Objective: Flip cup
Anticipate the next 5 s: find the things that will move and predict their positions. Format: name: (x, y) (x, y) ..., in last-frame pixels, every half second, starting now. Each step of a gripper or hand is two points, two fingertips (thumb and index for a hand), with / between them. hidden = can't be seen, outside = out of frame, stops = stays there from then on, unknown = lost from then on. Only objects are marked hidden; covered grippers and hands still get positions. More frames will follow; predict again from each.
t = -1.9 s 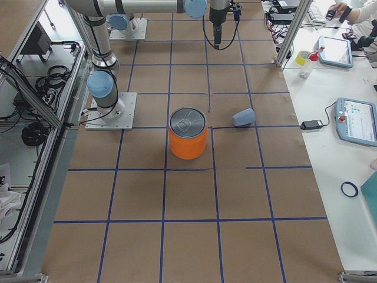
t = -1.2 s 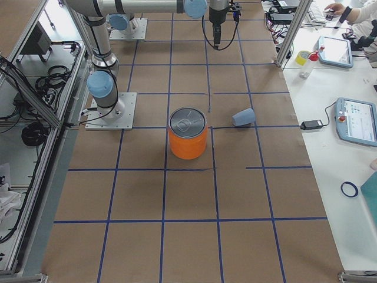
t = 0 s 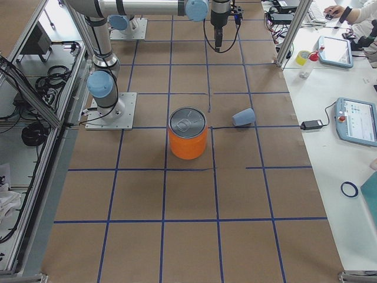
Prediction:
light blue cup: (244, 117) (244, 117) (244, 117) (244, 117) (244, 117) (244, 118) (244, 118) (246, 108) (245, 87) (236, 68) (226, 56)
hand on the left: (330, 14)/(324, 12) (330, 14)/(325, 12) (331, 13)/(325, 12) (332, 12)/(327, 9) (333, 11)/(330, 6) (334, 10)/(330, 5) (334, 9)/(329, 5) (334, 8)/(329, 4) (335, 7)/(331, 3) stops
robot's right gripper: (217, 40)/(217, 51) (221, 45)/(222, 57) (233, 65)/(236, 78) (241, 87)/(249, 98) (243, 105)/(253, 115) (241, 111)/(251, 122) (239, 115)/(248, 125) (242, 113)/(250, 122) (242, 84)/(252, 91) (231, 60)/(242, 63) (220, 50)/(231, 49)

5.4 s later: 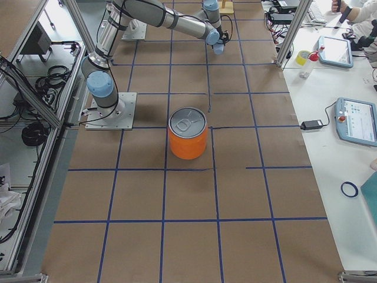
robot's left gripper: outside outside outside outside outside outside outside (208, 0)/(209, 6) (218, 15)/(219, 20) (221, 21)/(224, 24) (219, 31)/(222, 32)
robot's right gripper: (213, 48)/(224, 46) (211, 50)/(222, 48) (211, 49)/(223, 47) (216, 46)/(229, 45) (231, 57)/(243, 64) (229, 59)/(233, 71) (221, 51)/(223, 62) (218, 43)/(219, 55) (214, 39)/(215, 51) stops

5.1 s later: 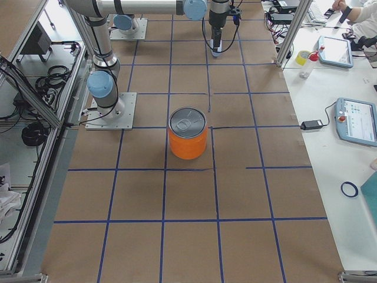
light blue cup: (216, 48) (218, 46) (220, 44) hidden hidden hidden hidden (225, 25) stops
robot's left gripper: (217, 34)/(221, 34) (216, 42)/(219, 40) (221, 39)/(221, 39) (228, 29)/(228, 29) (227, 18)/(227, 19) (226, 17)/(226, 18) (224, 18)/(224, 19) (225, 14)/(224, 18) outside/(217, 2) outside outside
robot's right gripper: (214, 40)/(215, 52) (214, 40)/(215, 52) (210, 43)/(211, 55) (210, 45)/(211, 57) (210, 47)/(211, 58) (211, 47)/(212, 58) (210, 48)/(211, 58) (210, 47)/(211, 58) (209, 46)/(210, 57) (208, 41)/(209, 52) (209, 41)/(210, 53)

